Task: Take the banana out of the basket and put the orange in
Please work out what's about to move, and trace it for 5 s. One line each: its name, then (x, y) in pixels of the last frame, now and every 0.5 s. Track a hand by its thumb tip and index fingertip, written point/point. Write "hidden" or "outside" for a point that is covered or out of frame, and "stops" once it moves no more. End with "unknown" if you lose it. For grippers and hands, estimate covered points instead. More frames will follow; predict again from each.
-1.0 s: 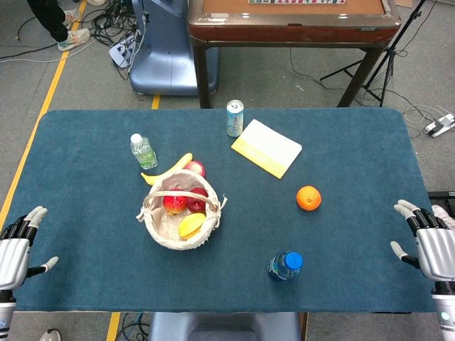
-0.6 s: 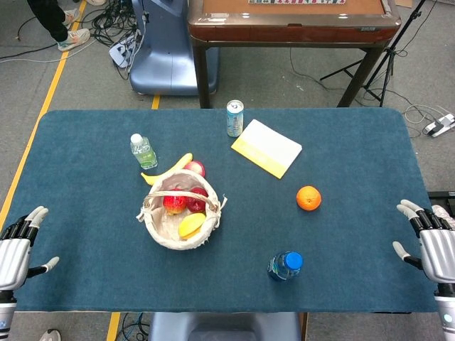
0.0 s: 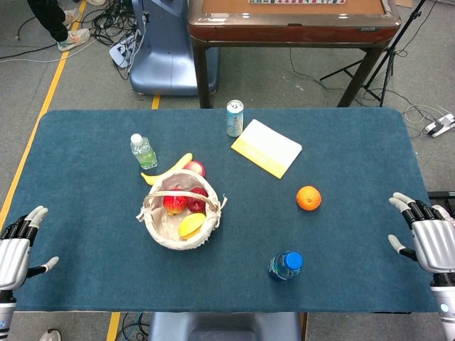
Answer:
cloth-lined wicker basket: (181, 210) (181, 210) (181, 210) (181, 210) (181, 210) (182, 209) (194, 202) (222, 198) (237, 202) (239, 196) (239, 196)
red-yellow pomegranate: (175, 202) (175, 202) (175, 202) (175, 202) (175, 202) (175, 201) (186, 194) (215, 190) (228, 195) (231, 188) (231, 188)
dark red apple: (197, 200) (197, 200) (197, 200) (197, 200) (197, 200) (197, 199) (208, 193) (238, 190) (250, 196) (253, 191) (253, 191)
yellow starfruit: (192, 226) (192, 226) (192, 226) (192, 226) (192, 226) (192, 225) (201, 220) (229, 217) (241, 220) (245, 214) (245, 214)
left robot hand: (58, 259)/(47, 210) (78, 236)/(72, 185) (116, 217)/(122, 166) (148, 212)/(155, 166) (168, 214)/(175, 178) (182, 211)/(185, 184) (202, 200)/(201, 174) (232, 195)/(230, 169) (251, 199)/(250, 172) (240, 198)/(242, 164) (192, 189)/(196, 139)
right robot hand: (390, 237)/(390, 200) (393, 233)/(395, 196) (399, 234)/(401, 197) (403, 235)/(407, 198) (407, 237)/(411, 199) (412, 238)/(417, 200) (417, 238)/(423, 199) (421, 237)/(429, 199) (427, 238)/(434, 200) (424, 237)/(430, 200) (398, 231)/(392, 194)

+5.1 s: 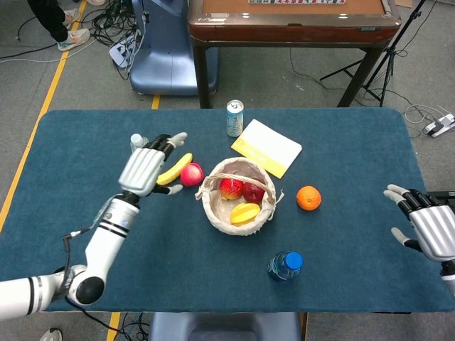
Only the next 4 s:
orange: (309, 198) (309, 198) (309, 198) (309, 198) (304, 188) (272, 169) (257, 166) (248, 173) (246, 174)
left robot hand: (182, 187)/(186, 134) (117, 201)/(117, 153) (86, 215)/(80, 166) (73, 220)/(63, 172) (67, 221)/(55, 173) (61, 224)/(46, 175) stops
right robot hand: (392, 229)/(385, 193) (355, 231)/(340, 193) (337, 215)/(321, 181) (317, 210)/(301, 179) (308, 201)/(296, 175) (275, 184)/(264, 155) (263, 181)/(248, 148) (264, 184)/(247, 150) (289, 180)/(274, 146)

